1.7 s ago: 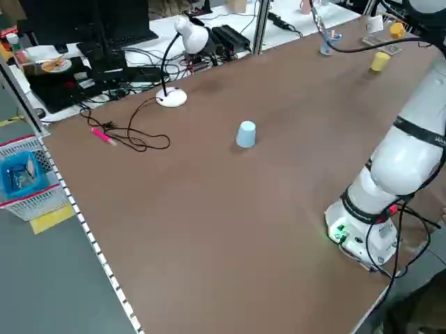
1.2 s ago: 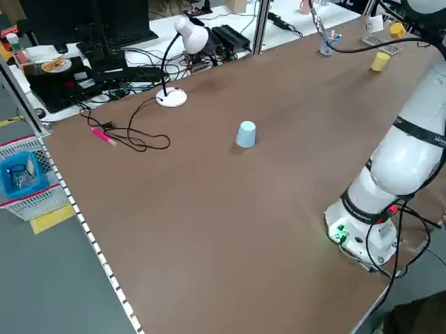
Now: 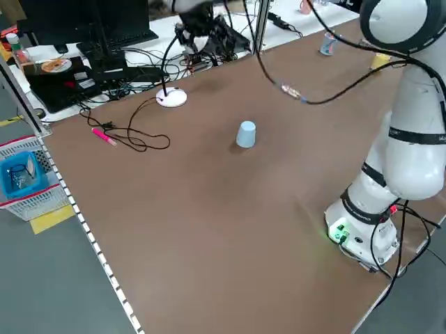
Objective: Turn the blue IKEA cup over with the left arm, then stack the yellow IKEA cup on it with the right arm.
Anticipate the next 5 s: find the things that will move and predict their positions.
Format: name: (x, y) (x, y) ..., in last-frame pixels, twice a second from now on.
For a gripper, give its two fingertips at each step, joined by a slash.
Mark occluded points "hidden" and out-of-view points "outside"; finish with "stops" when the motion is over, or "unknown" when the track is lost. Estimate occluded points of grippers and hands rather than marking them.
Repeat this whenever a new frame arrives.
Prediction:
blue cup: (246, 134) (246, 134) (246, 134) (246, 134) (246, 134) (246, 134) (246, 134) (247, 125) (251, 103) (254, 81) (266, 64)
left gripper: (224, 58)/(202, 54) (225, 81)/(206, 74) (226, 103)/(209, 94) (229, 123)/(214, 111) (239, 130)/(223, 118) (248, 138)/(232, 125) (251, 139)/(237, 128) (254, 130)/(241, 120) (257, 108)/(244, 98) (260, 85)/(247, 76) (271, 68)/(260, 58)
right gripper: outside outside outside outside outside (387, 35)/(392, 38) (385, 43)/(391, 46) (384, 48)/(389, 51) (384, 51)/(388, 53) (383, 53)/(387, 55) (382, 49)/(385, 51)

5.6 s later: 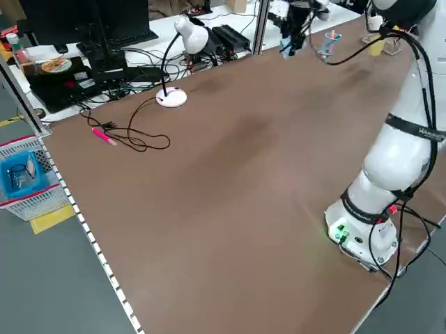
blue cup: (288, 47) (312, 62) (327, 75) (331, 83) (335, 88) (338, 91) stops
yellow cup: (376, 46) hidden hidden (372, 39) (373, 39) (373, 39) (372, 39) (371, 40) (366, 45) (358, 53) (350, 61)
left gripper: (291, 53)/(282, 40) (313, 68)/(310, 53) (327, 80)/(329, 64) (329, 88)/(334, 71) (333, 93)/(339, 77) (336, 93)/(342, 78) (337, 84)/(340, 69) (338, 76)/(339, 60) outside outside outside
right gripper: (380, 38)/(384, 39) (378, 33)/(382, 35) (377, 31)/(380, 32) (377, 31)/(380, 32) (377, 31)/(380, 32) (377, 32)/(380, 33) (376, 32)/(379, 33) (375, 33)/(379, 34) (370, 37)/(374, 39) (363, 45)/(366, 47) (355, 53)/(358, 55)

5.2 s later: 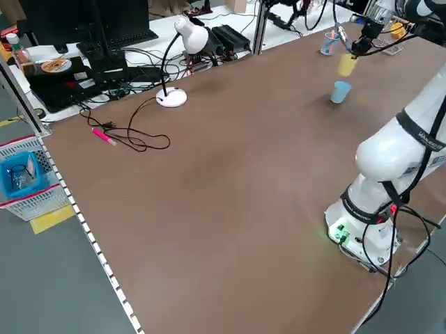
yellow cup: (347, 65) (347, 70) (348, 75) (345, 82) (341, 88) stops
right gripper: (352, 56)/(355, 58) (353, 62)/(356, 63) (353, 67)/(357, 68) (352, 69)/(356, 70) (350, 70)/(355, 72) (356, 53)/(362, 54) (362, 35)/(368, 36) (366, 24)/(371, 26) outside outside outside

